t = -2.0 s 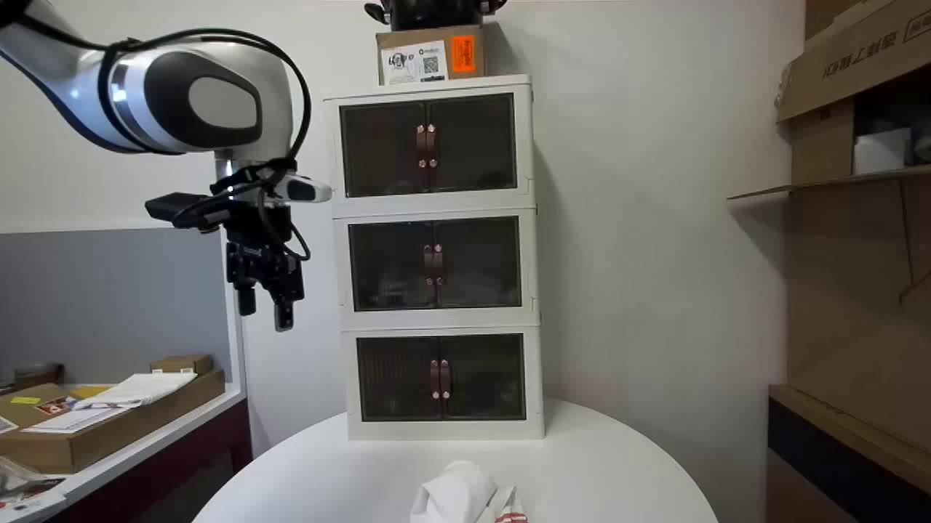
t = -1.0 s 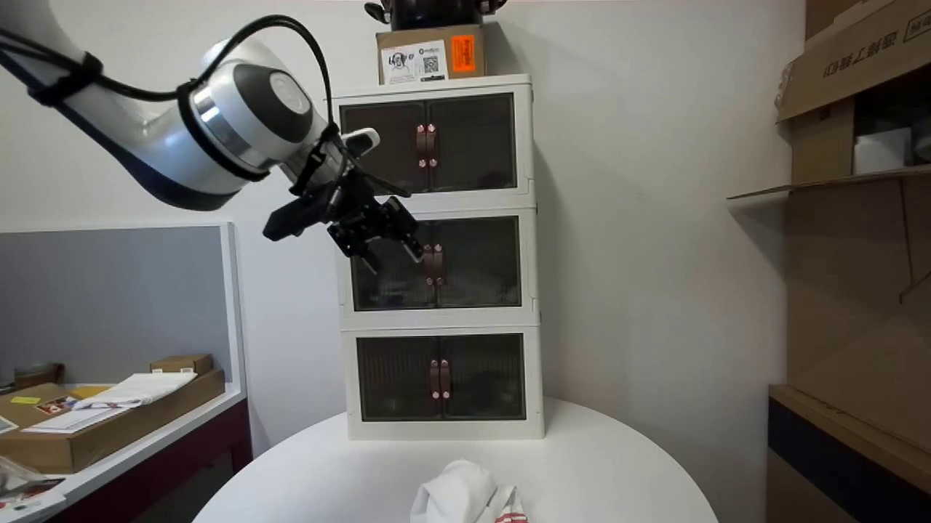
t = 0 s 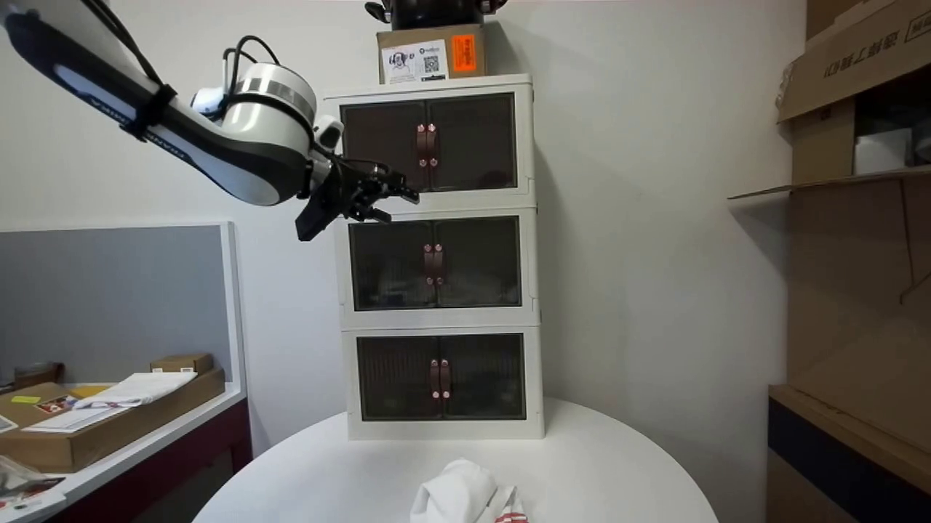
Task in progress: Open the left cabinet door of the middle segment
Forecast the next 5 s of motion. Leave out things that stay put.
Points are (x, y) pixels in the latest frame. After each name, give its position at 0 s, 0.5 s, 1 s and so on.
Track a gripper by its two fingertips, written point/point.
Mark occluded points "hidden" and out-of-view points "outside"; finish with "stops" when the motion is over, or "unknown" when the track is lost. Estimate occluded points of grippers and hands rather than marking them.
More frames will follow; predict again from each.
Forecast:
dark translucent cabinet door: (391, 266) (391, 266) (391, 266) (391, 266) (391, 266) (391, 266) (391, 266) (391, 267) (386, 268) (379, 268) (367, 270)
gripper: (416, 202)/(389, 221) (429, 256)/(408, 268) (436, 278)/(415, 283) (435, 271)/(415, 273) (437, 266)/(418, 266) (441, 268)/(429, 268) (434, 267)/(431, 267) (432, 269)/(430, 269) (420, 272)/(418, 272) (406, 276)/(401, 275) (377, 294)/(358, 289)

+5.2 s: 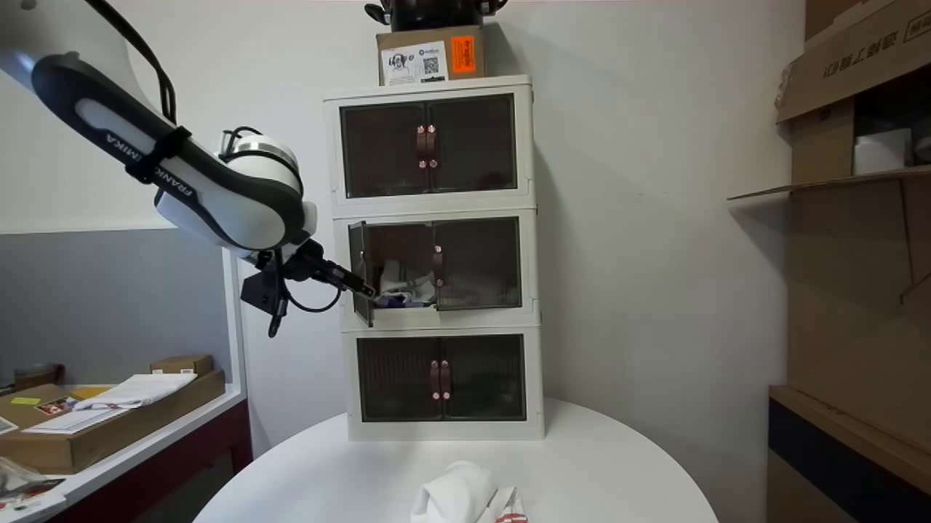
dark translucent cabinet door: (361, 270) (355, 272) (356, 272) (357, 272) (357, 272) (358, 272) (358, 272) (357, 272) (354, 272) (344, 272) (330, 273)
gripper: (370, 295)/(346, 288) (358, 305)/(328, 291) (335, 279)/(299, 265) (343, 213)/(303, 209) (366, 190)/(326, 189) (374, 231)/(335, 230) (365, 254)/(324, 253) (364, 232)/(323, 232) (361, 221)/(320, 221) (343, 230)/(302, 227) (326, 233)/(284, 228)

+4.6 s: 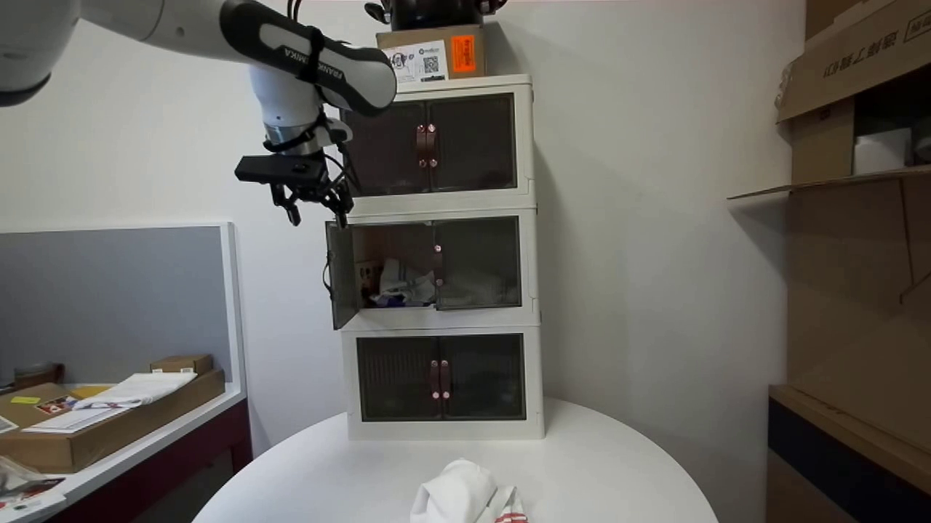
dark translucent cabinet door: (342, 272) (327, 273) stops
gripper: (340, 232)/(299, 228) (323, 233)/(282, 227) (338, 212)/(300, 203) (389, 167)/(351, 158) (445, 192)/(405, 188) (433, 240)/(390, 227) (414, 266)/(371, 245) (417, 267)/(376, 246) (416, 279)/(378, 256) (371, 287)/(323, 269) (394, 297)/(341, 293)

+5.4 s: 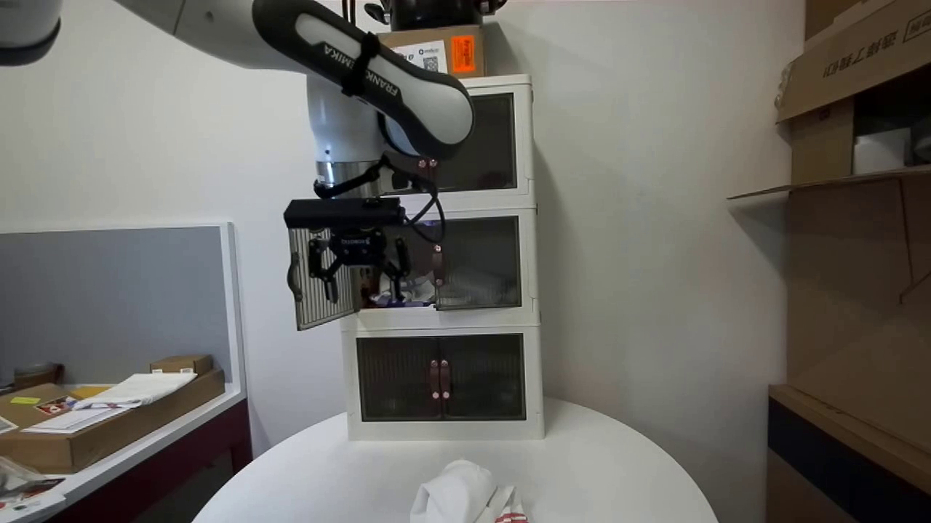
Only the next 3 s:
gripper: (391, 304)/(336, 306) (370, 327)/(312, 324) (356, 327)/(296, 316) (329, 316)/(271, 295) (319, 334)/(257, 319) (333, 295)/(276, 290) (332, 306)/(274, 307)

